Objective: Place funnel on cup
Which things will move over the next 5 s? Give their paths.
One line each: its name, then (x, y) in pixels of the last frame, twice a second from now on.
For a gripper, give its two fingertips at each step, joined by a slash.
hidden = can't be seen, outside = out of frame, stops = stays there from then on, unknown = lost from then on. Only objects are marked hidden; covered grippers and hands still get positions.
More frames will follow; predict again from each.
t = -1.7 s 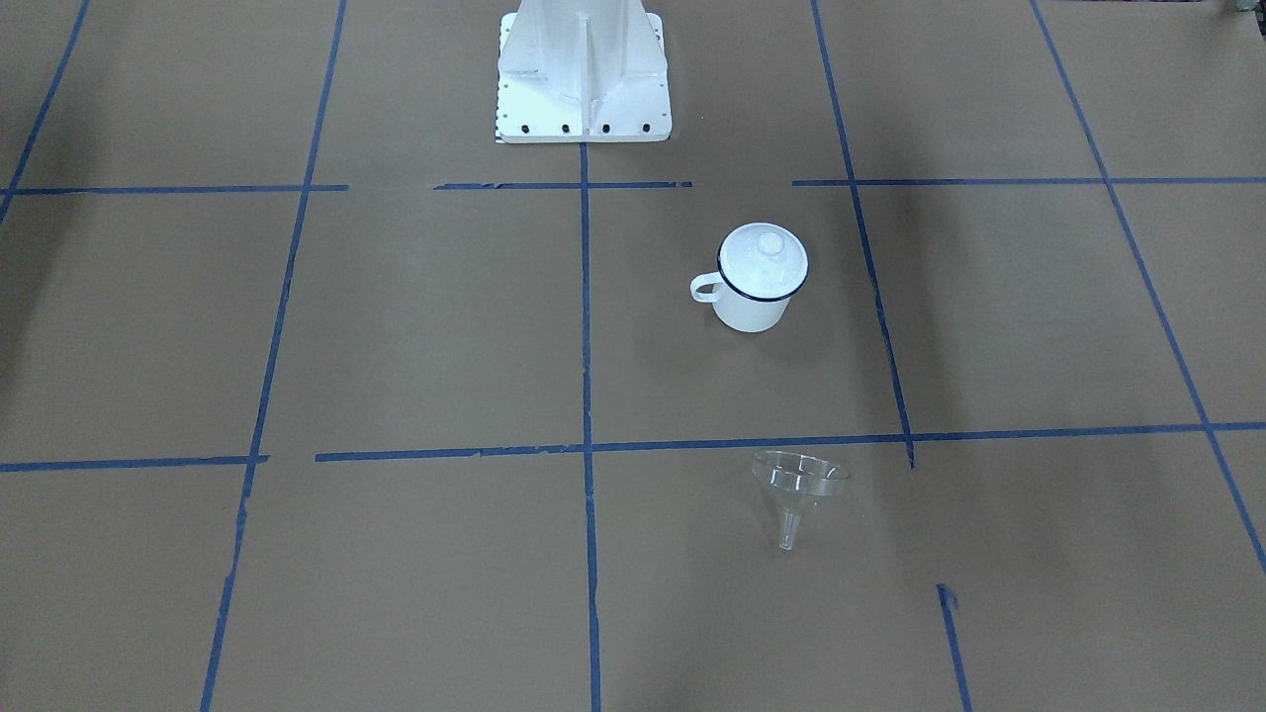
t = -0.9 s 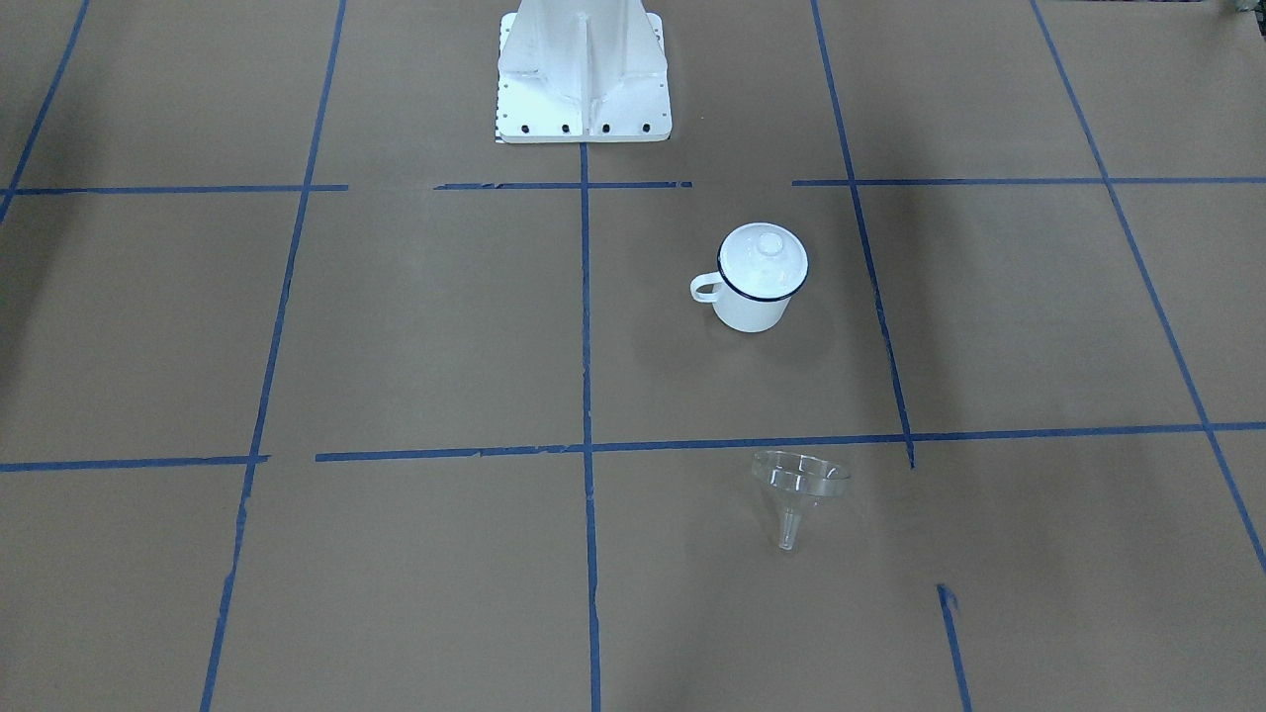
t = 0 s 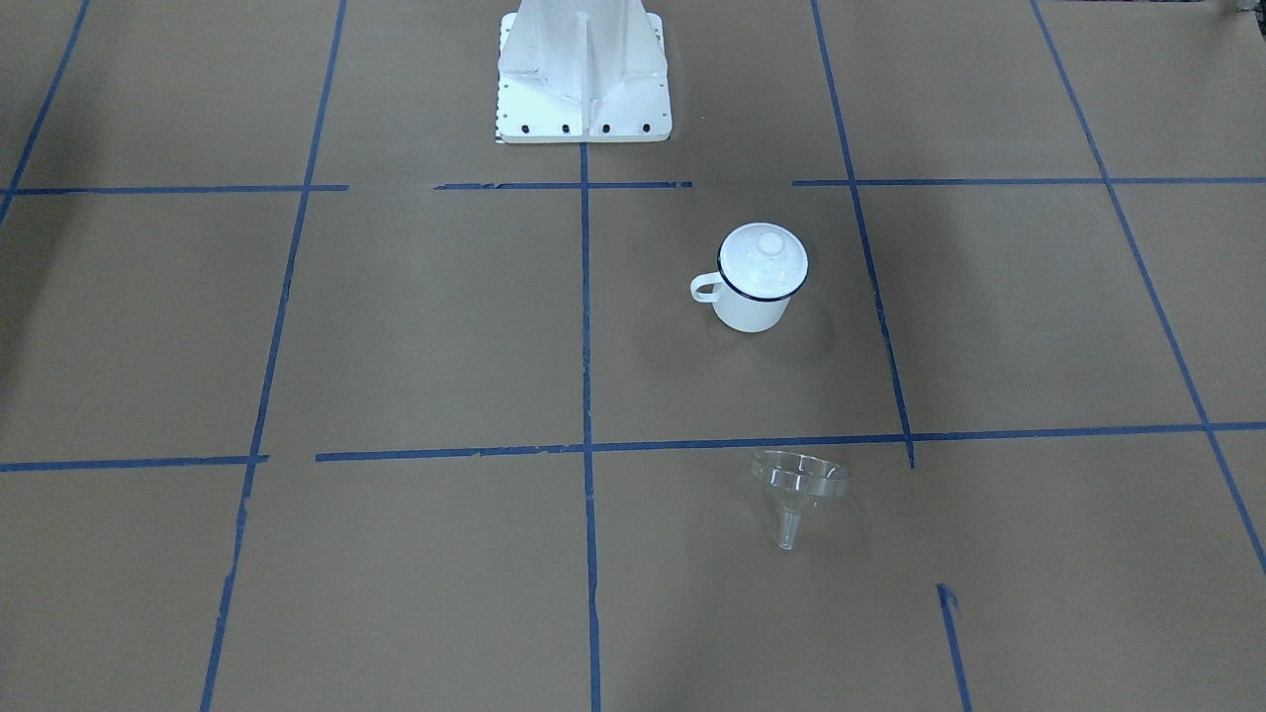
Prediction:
white round lid: (764, 257) (764, 257) (764, 257) (764, 257) (764, 257) (764, 257) (764, 257) (838, 239) (875, 236) (873, 250) (866, 257)
robot's left gripper: outside (1099, 343)/(1024, 304) (930, 276)/(854, 260) (824, 243)/(751, 238) (808, 245)/(737, 243) (799, 245)/(731, 243) (777, 248)/(750, 247) (845, 230)/(814, 225) (927, 216)/(898, 208) (902, 238)/(877, 232) (878, 256)/(855, 250)

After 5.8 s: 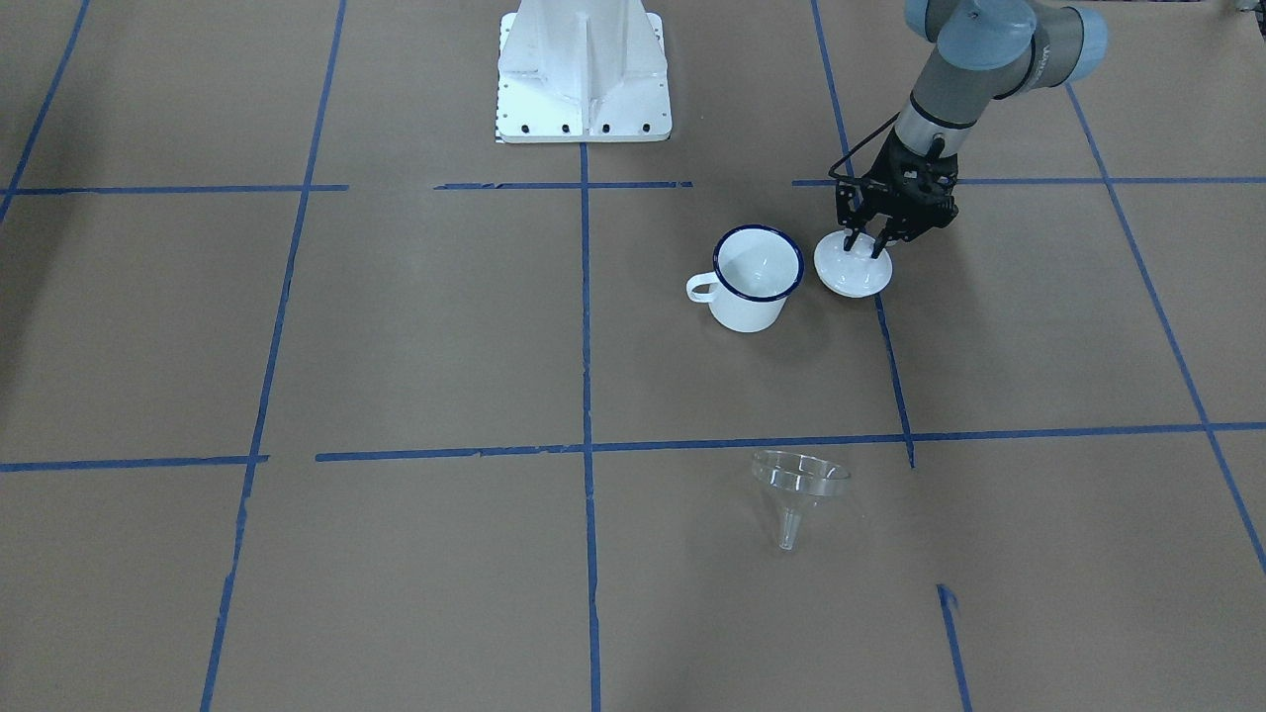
clear funnel: (797, 490) (797, 490) (797, 490) (797, 490) (797, 490) (797, 490) (797, 490) (795, 426) (793, 358) (792, 305) (795, 277)
robot's left gripper: (869, 256)/(846, 250) (885, 255)/(831, 241) (930, 276)/(860, 261) (859, 332)/(801, 335) (794, 435)/(768, 461) (784, 470)/(766, 499) (776, 483)/(770, 493) (780, 479)/(779, 480) (747, 393)/(745, 393) (765, 273)/(762, 274) (766, 237)/(762, 238)

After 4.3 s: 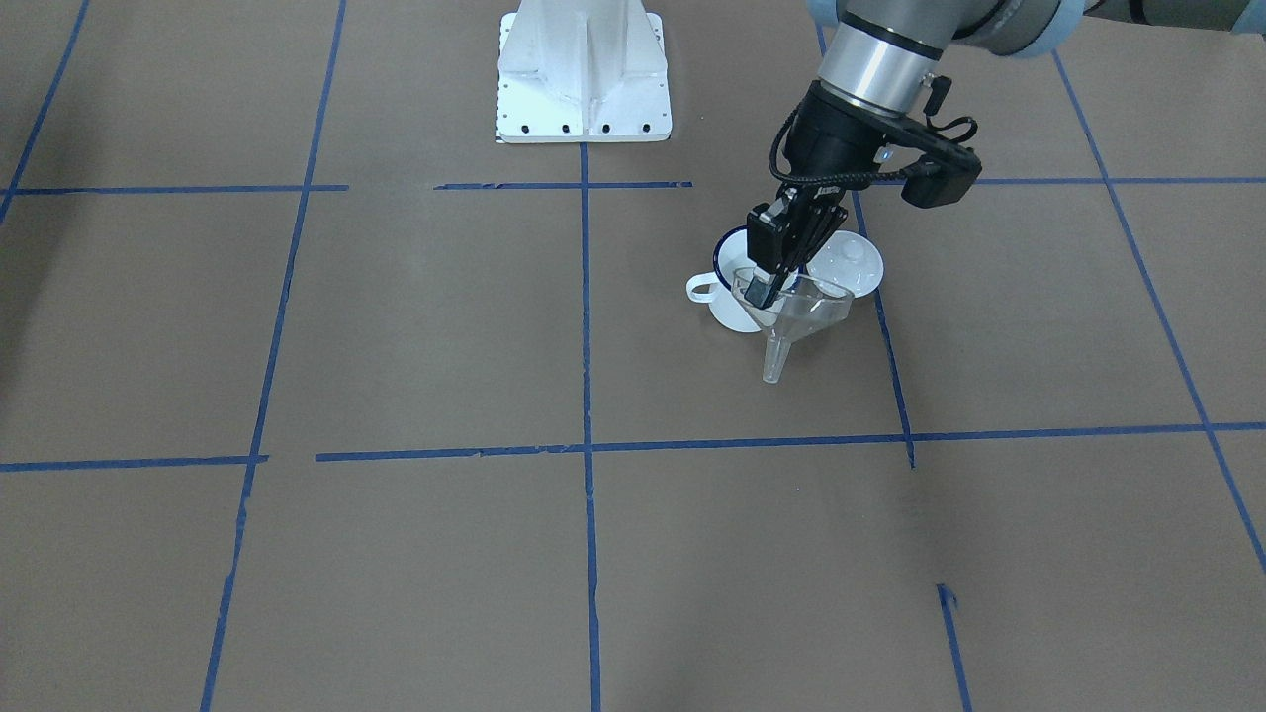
clear funnel: (791, 314) (794, 287) (796, 260) (789, 246) (778, 240) (772, 243) (765, 251) stops
robot's left gripper: (758, 306)/(755, 307) (768, 239)/(764, 240) (756, 247)/(751, 248) (738, 237)/(734, 237) (731, 234)/(727, 234) (727, 239)/(723, 239) (725, 246)/(721, 246) (738, 244)/(707, 244) (825, 262)/(749, 250) (1115, 317)/(1030, 289) outside/(1258, 271)

